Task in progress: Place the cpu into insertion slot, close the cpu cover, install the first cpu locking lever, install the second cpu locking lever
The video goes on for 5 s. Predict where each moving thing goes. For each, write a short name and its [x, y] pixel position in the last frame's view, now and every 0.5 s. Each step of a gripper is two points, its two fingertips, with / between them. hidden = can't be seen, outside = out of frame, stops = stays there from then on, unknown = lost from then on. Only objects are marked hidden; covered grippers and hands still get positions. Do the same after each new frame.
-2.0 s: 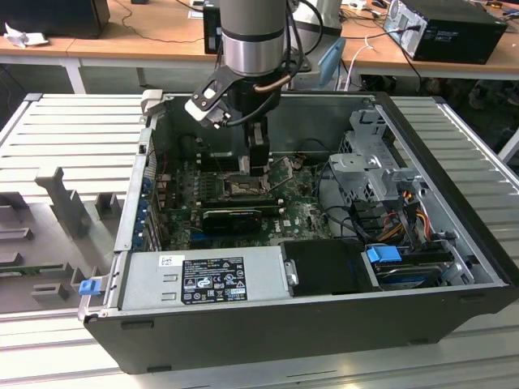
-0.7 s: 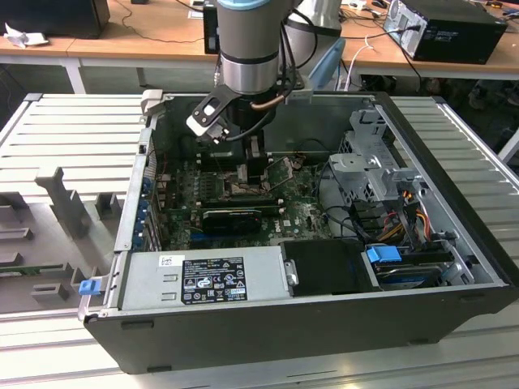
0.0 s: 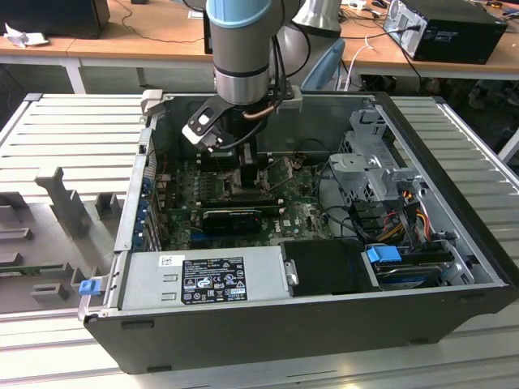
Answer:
gripper: [247, 188]/[245, 171] [246, 191]/[244, 174] [245, 191]/[244, 175] [245, 193]/[243, 177] [245, 193]/[243, 177] [245, 193]/[243, 177] [245, 194]/[243, 175] [245, 192]/[243, 174] [245, 187]/[244, 180] stops

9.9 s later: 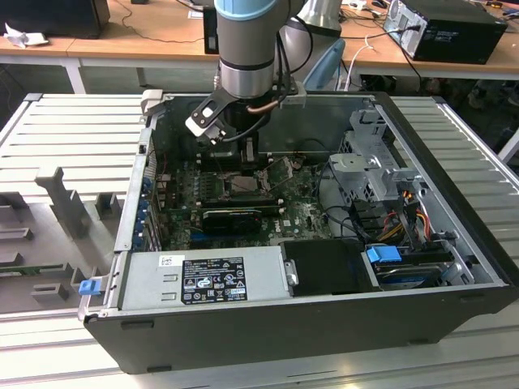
gripper: [247, 176]/[247, 175] [247, 175]/[247, 174] [247, 173]/[247, 173] [248, 171]/[248, 170] [248, 169]/[248, 169] [249, 164]/[249, 164] [252, 161]/[252, 161] [265, 161]/[265, 160] [274, 161]/[274, 160] [279, 160]/[279, 160] [282, 160]/[282, 160]

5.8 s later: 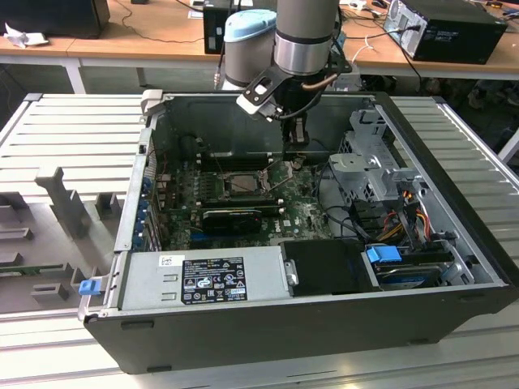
gripper: [288, 160]/[288, 160] [294, 160]/[294, 160] [303, 161]/[303, 160] [303, 166]/[303, 166] [299, 168]/[299, 168] [298, 168]/[298, 168] stops

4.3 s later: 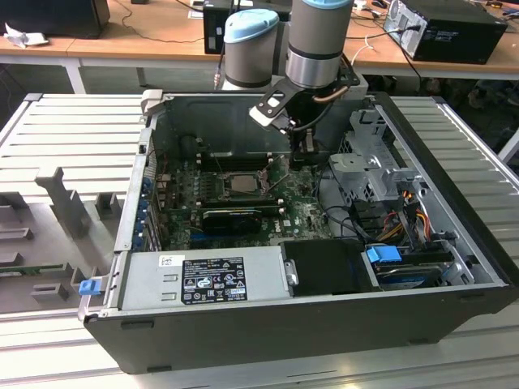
gripper: [295, 168]/[295, 168] [294, 168]/[294, 168] [293, 168]/[293, 168] [293, 168]/[293, 168] [292, 168]/[292, 168] [292, 168]/[292, 168] [292, 168]/[291, 168] [289, 168]/[289, 168] [288, 168]/[288, 168] stops

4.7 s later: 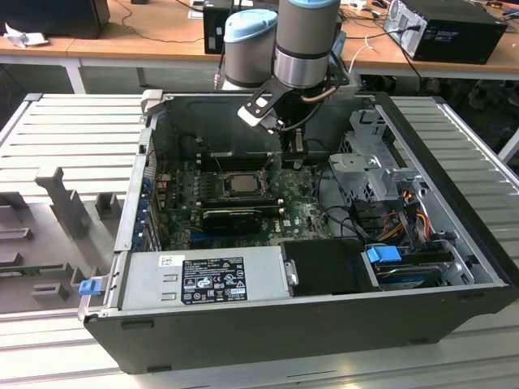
metal CPU socket cover: [271, 170] [266, 170] [262, 171] [257, 174] [252, 178] [247, 182] stops
gripper: [286, 168]/[286, 168] [283, 168]/[283, 168] [269, 168]/[269, 168] [261, 172]/[261, 172] [257, 174]/[257, 174] [249, 175]/[249, 174] [243, 175]/[243, 174] stops

